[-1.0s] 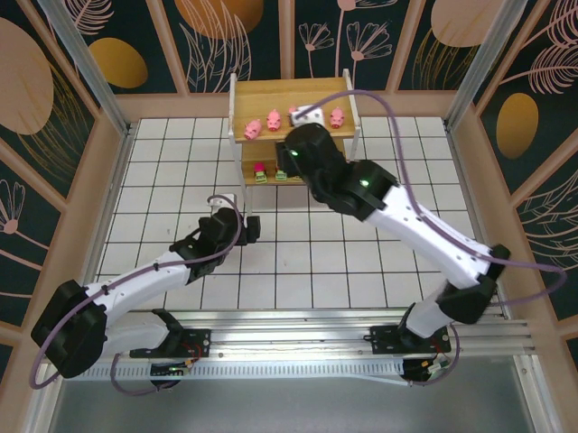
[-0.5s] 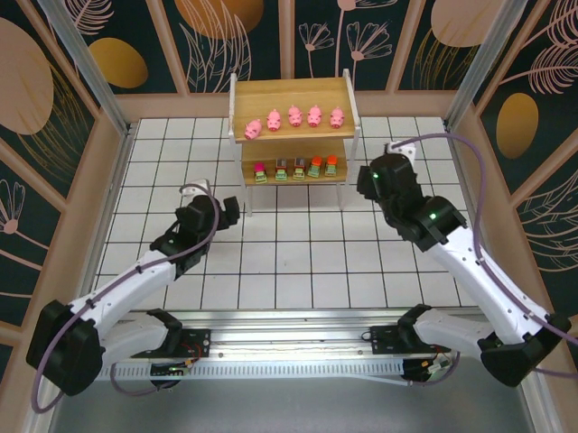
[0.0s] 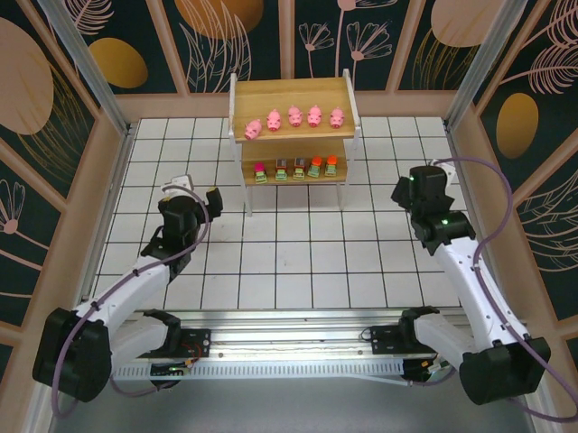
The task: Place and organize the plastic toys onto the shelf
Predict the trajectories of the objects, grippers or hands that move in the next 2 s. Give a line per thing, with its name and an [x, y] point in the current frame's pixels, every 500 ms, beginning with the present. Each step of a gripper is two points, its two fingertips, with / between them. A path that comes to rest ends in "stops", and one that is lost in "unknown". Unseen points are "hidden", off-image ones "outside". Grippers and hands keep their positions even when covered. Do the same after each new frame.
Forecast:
robot's left gripper: [177, 196]/[210, 190] [154, 188]/[187, 179] [153, 190]/[186, 184] [157, 197]/[189, 192] [157, 195]/[189, 190]
robot's right gripper: [407, 186]/[435, 198] [412, 194]/[439, 206] [409, 190]/[437, 198] [399, 198]/[426, 203] [389, 198]/[417, 201]

